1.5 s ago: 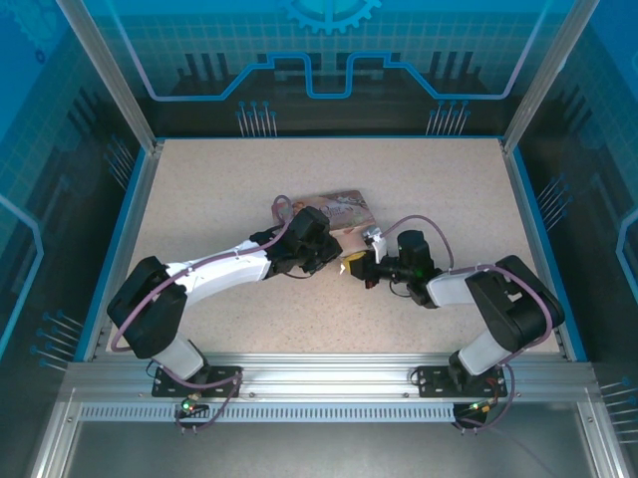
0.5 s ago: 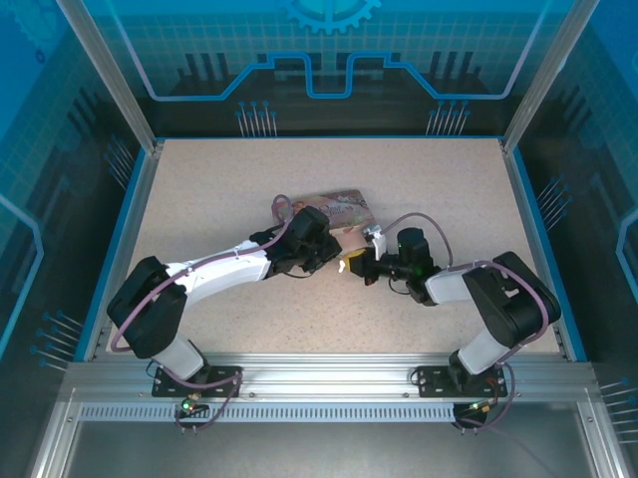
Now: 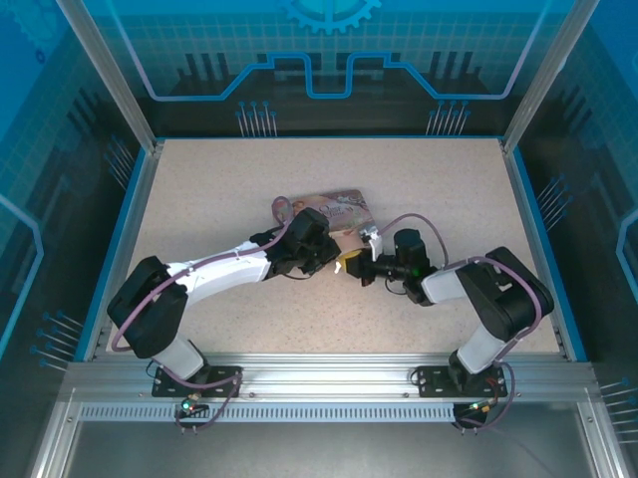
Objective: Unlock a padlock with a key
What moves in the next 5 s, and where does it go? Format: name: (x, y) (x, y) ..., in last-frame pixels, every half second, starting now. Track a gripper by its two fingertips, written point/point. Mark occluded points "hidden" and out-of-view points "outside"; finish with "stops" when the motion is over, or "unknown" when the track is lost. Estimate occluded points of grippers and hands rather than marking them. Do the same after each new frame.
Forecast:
robot's left gripper: (329, 252)/(334, 248) (330, 249)/(335, 245) (328, 252)/(333, 248) (328, 257)/(332, 254) (327, 261)/(331, 258) (326, 265)/(330, 262) (329, 261)/(334, 257) (333, 257)/(337, 254) stops
robot's right gripper: (340, 258)/(341, 258) (339, 253)/(339, 253) (338, 257)/(338, 256) (337, 260)/(339, 259) (343, 264)/(349, 260) (346, 266)/(351, 261) (345, 271)/(349, 268) (342, 264)/(345, 262) (343, 261)/(346, 260) stops

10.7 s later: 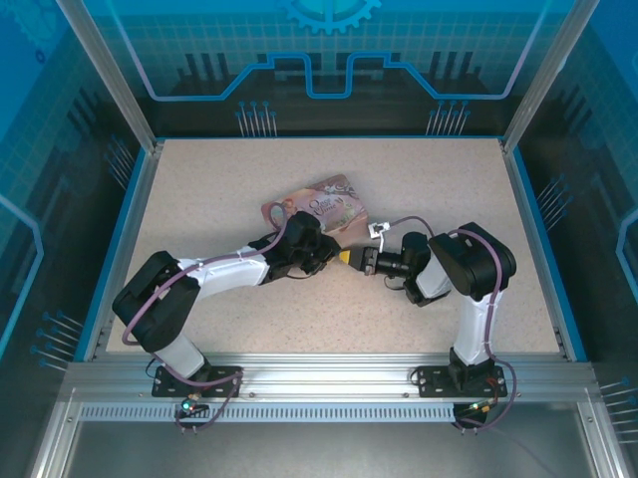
small silver key: (339, 255) (339, 253) (339, 249) (340, 246) (340, 246) (339, 247) (338, 249) (336, 252) (333, 254) (326, 253) (325, 253)
robot's left gripper: (333, 250)/(337, 246) (334, 248)/(337, 244) (333, 245)/(337, 241) (334, 243)/(337, 239) (334, 242)/(337, 238) (333, 242)/(337, 239) (331, 245)/(335, 242) (330, 246)/(333, 243) (322, 247)/(325, 244) (316, 245)/(320, 242) (315, 246)/(319, 243)
robot's right gripper: (341, 253)/(341, 253) (342, 251)/(342, 251) (342, 248)/(342, 248) (343, 246)/(343, 246) (343, 245)/(343, 245) (342, 245)/(342, 246) (340, 249)/(340, 249) (344, 251)/(344, 261) (347, 250)/(357, 251) (353, 276)/(366, 268) (339, 269)/(346, 264)

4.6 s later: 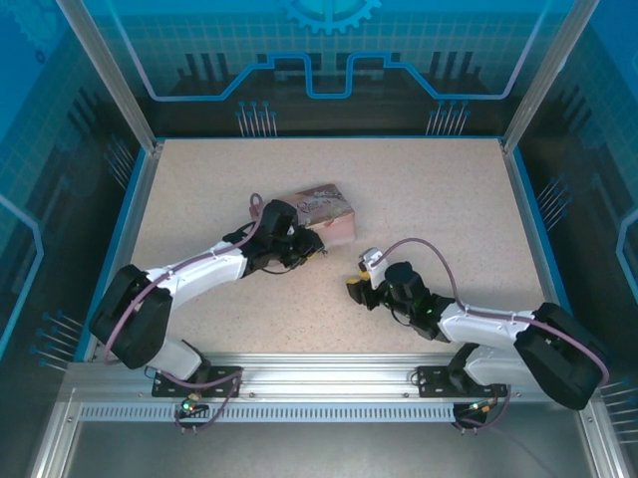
robot's right gripper: (349, 277)/(359, 270) (335, 267)/(341, 263) (326, 256)/(329, 254) (326, 253)/(327, 253) (325, 252)/(325, 251) (331, 263)/(335, 259) (326, 265)/(333, 259) (326, 252)/(331, 248) (320, 250)/(324, 246) stops

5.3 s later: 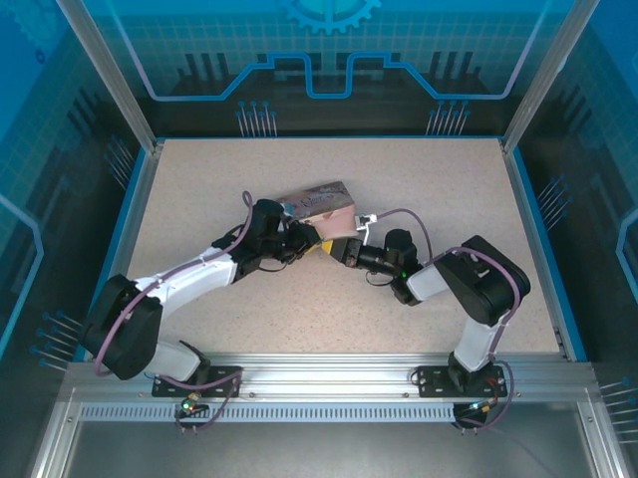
pink tin box: (308, 216) (305, 214) (303, 211) (301, 210) (299, 212) stops
small metal padlock: (318, 242) (316, 238) (314, 232) (311, 231) (309, 237) (306, 244) stops
small silver key: (321, 245) (319, 241) (317, 235) (315, 234) (313, 242) (311, 250) (311, 255) (312, 255) hidden hidden hidden
robot's left gripper: (315, 238)/(319, 235) (313, 236)/(317, 233) (313, 231)/(316, 228) (316, 227)/(316, 227) (311, 235)/(316, 232) (287, 241)/(296, 234) (264, 240)/(276, 232) (289, 260)/(308, 255) (296, 255)/(316, 249) (298, 250)/(318, 245) (304, 246)/(318, 244)
robot's right gripper: (324, 243)/(324, 243) (322, 240)/(322, 240) (322, 234)/(322, 234) (317, 224)/(317, 224) (316, 243)/(316, 243) (319, 255)/(319, 257) (332, 256)/(335, 265) (335, 242)/(348, 246) (336, 206)/(363, 209) (332, 208)/(358, 211) (331, 210)/(356, 212)

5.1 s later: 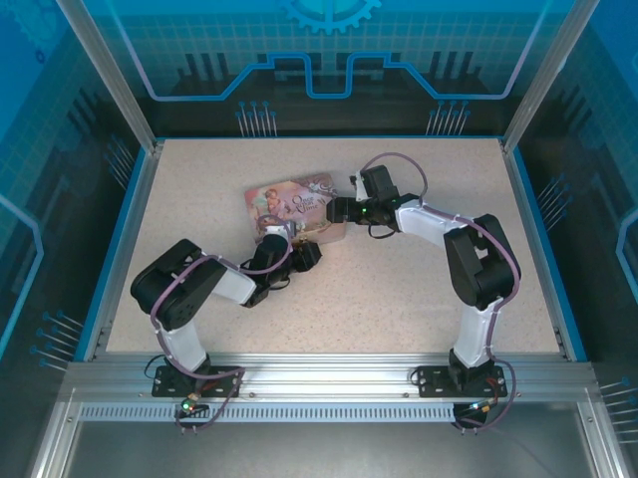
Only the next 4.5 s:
robot's left gripper: (306, 246)/(317, 244) (308, 244)/(310, 244) (303, 241)/(305, 241) stops
robot's right gripper: (331, 210)/(356, 212) (330, 210)/(356, 213) (332, 237)/(361, 221) (319, 284)/(338, 256) (317, 262)/(327, 247) (313, 254)/(320, 244) (315, 251)/(319, 244) stops

